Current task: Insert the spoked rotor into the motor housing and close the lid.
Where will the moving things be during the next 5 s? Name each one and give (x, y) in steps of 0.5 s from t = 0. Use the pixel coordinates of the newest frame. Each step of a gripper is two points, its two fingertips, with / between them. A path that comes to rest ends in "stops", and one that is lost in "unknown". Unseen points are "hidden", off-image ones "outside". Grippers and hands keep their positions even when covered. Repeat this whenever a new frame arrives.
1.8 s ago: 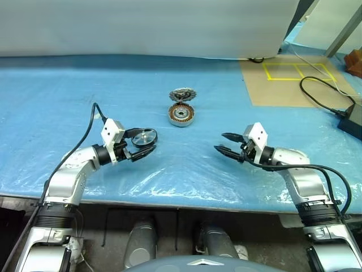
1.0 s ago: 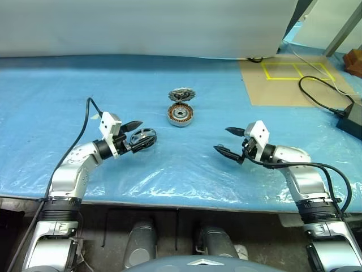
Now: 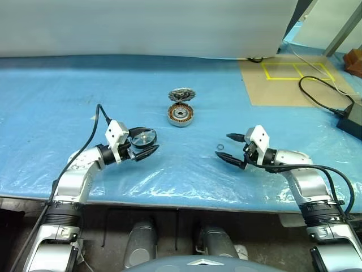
small metal ring: (221, 147) (220, 147) (220, 147) (218, 145) (210, 134) (205, 128) (212, 136) (214, 139) stops
right gripper: (226, 135)/(215, 152) (224, 138)/(215, 151) (221, 142)/(216, 150) (218, 142)/(214, 147) (209, 131)/(206, 136) (205, 125)/(201, 131) (211, 133)/(208, 138) (215, 134)/(209, 143) (210, 131)/(203, 144) (193, 123)/(191, 139) (179, 117)/(181, 136)

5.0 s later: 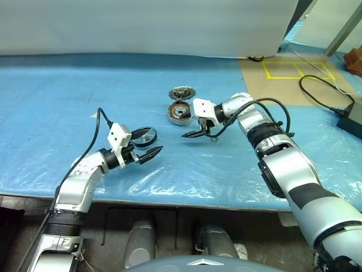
motor housing with lid: (182, 108) (182, 108) (182, 108) (182, 108) (182, 108) (182, 109) (180, 116) (178, 132) (180, 142) stops
left gripper: (150, 129)/(163, 146) (151, 133)/(165, 149) (153, 134)/(167, 150) (155, 136)/(170, 151) (157, 137)/(171, 153) (157, 137)/(171, 153) (158, 137)/(172, 153) (159, 138)/(174, 154) stops
right gripper: (179, 117)/(181, 136) (182, 114)/(182, 131) (181, 114)/(183, 130) (178, 113)/(179, 130) (178, 115)/(179, 131) (180, 117)/(182, 127) (182, 125)/(182, 131) (184, 141)/(183, 146) (185, 150)/(185, 156) (183, 146)/(186, 154) (189, 134)/(192, 146)

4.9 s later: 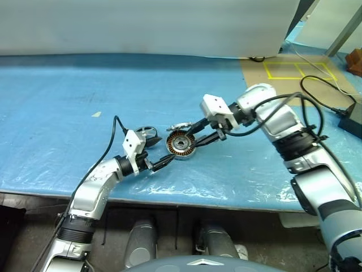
small metal ring: hidden hidden hidden (216, 140) (215, 142) (215, 142) (209, 142) (192, 144) (179, 146) stops
left gripper: (162, 138)/(176, 154) (159, 135)/(173, 152) (157, 133)/(170, 149) (157, 133)/(171, 150) (158, 133)/(171, 149) (158, 133)/(172, 149) (157, 132)/(171, 149) (155, 134)/(168, 151) (155, 137)/(168, 156) (158, 138)/(171, 158) (159, 138)/(172, 157)
right gripper: (185, 135)/(190, 147) (203, 130)/(200, 142) (222, 126)/(210, 137) (222, 131)/(210, 143) (219, 133)/(209, 145) (215, 137)/(211, 142) (208, 138)/(206, 143) (190, 141)/(189, 147) (178, 143)/(178, 148) (176, 140)/(176, 146) (176, 140)/(176, 145)

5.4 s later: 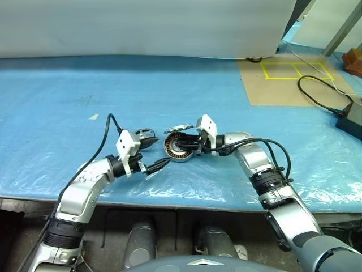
right gripper: (176, 140)/(176, 145) (176, 140)/(176, 146) (177, 132)/(176, 144) (179, 129)/(177, 136) (179, 144)/(179, 147) (175, 145)/(175, 147) (175, 145)/(174, 148) (175, 141)/(175, 144) (176, 139)/(175, 141) (176, 136)/(176, 138) (176, 136)/(175, 138)

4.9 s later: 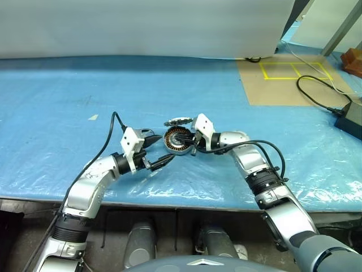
left gripper: (163, 136)/(176, 154) (163, 136)/(176, 154) (163, 136)/(176, 154) (163, 136)/(176, 154) (162, 136)/(175, 154) (147, 130)/(158, 147) (131, 131)/(143, 150) (134, 132)/(144, 154) (131, 125)/(142, 144) (133, 116)/(140, 130) (141, 125)/(147, 136)
right gripper: (176, 136)/(175, 138) (176, 135)/(175, 137) (176, 133)/(175, 136) (175, 133)/(174, 135) (175, 134)/(174, 137) (191, 124)/(191, 126) (200, 131)/(200, 133) (202, 134)/(201, 136) (199, 136)/(198, 139) (196, 140)/(195, 143) (193, 147)/(192, 149)

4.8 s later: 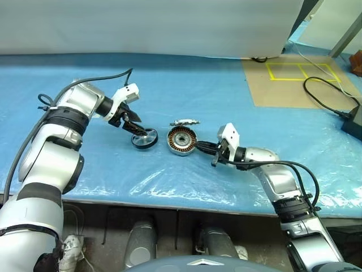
left gripper: (141, 122)/(148, 134) (141, 130)/(147, 138) (143, 135)/(148, 142) (145, 139)/(150, 146) (146, 139)/(151, 146) (147, 139)/(152, 146) (146, 135)/(150, 141) (148, 135)/(153, 140) (150, 133)/(154, 137) (148, 131)/(151, 134) (145, 133)/(148, 137)
right gripper: (195, 143)/(194, 145) (191, 152)/(190, 154) (189, 137)/(188, 139) (189, 131)/(189, 134) (197, 138)/(196, 140) (202, 143)/(201, 145) (199, 148)/(198, 150) (197, 150)/(195, 152) (194, 150)/(193, 152) (192, 149)/(192, 151) (191, 149)/(191, 151)

